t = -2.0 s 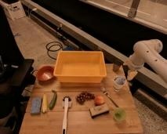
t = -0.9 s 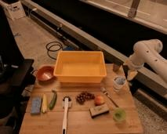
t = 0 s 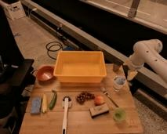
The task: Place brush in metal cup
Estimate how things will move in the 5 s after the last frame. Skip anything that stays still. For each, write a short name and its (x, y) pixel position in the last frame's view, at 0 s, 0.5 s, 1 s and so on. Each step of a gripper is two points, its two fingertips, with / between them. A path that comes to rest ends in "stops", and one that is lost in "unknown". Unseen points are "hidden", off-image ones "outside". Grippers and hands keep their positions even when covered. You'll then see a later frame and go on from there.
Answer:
robot's right gripper: (128, 80)/(124, 66) (123, 81)/(113, 67) (109, 89)/(95, 77) (108, 91)/(92, 79) (98, 86)/(81, 78) (85, 91)/(68, 87) (83, 95)/(65, 91) (81, 96)/(63, 92) (75, 104)/(58, 103) (73, 113)/(56, 110) (72, 116)/(59, 113)

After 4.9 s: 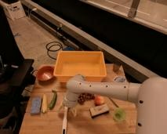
white dish brush: (66, 113) (67, 113) (66, 110) (69, 99) (82, 82) (87, 77) (88, 75) (97, 64) (104, 57) (106, 55) (107, 55)
robot's right gripper: (73, 116)/(58, 113) (68, 115)/(64, 114) (66, 111)/(65, 110) (69, 97)/(68, 96) (83, 81)/(82, 81) (88, 76)/(87, 76) (89, 76)/(88, 76) (96, 65)/(95, 64) (105, 57)/(104, 57) (107, 57)/(107, 56) (107, 57)/(107, 56)

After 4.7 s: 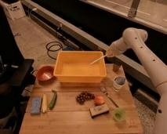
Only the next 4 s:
white dish brush: (106, 55) (107, 56) (108, 56) (109, 57) (110, 59) (110, 59) (110, 61) stops
robot's right gripper: (107, 57)/(107, 56) (107, 56)/(107, 56) (109, 57)/(108, 56) (109, 59)/(109, 58) (111, 60)/(110, 59) (110, 61)/(110, 60) (111, 63)/(110, 61) (112, 68)/(109, 58) (114, 69)/(109, 55)

